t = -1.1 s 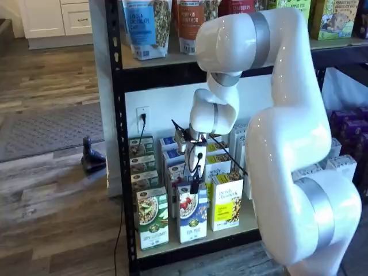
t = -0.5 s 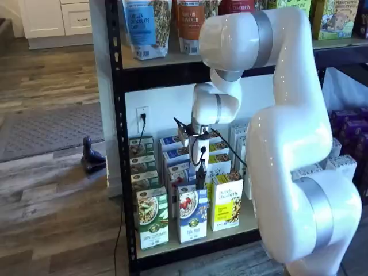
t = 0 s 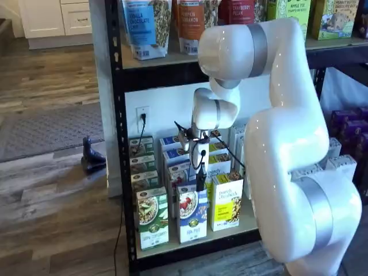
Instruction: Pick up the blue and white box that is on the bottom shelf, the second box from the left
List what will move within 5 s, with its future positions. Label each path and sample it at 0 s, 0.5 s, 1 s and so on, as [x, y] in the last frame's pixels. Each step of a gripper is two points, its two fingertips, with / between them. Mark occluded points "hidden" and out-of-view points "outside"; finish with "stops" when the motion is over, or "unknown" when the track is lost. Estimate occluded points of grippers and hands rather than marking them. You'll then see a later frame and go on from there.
robot gripper: [200, 191]/[196, 179] [196, 193]/[193, 181] [195, 196]/[191, 184] [195, 201]/[191, 189] [196, 208]/[193, 195] [197, 209]/[193, 196] [197, 209]/[193, 197] [196, 208]/[194, 199] stops

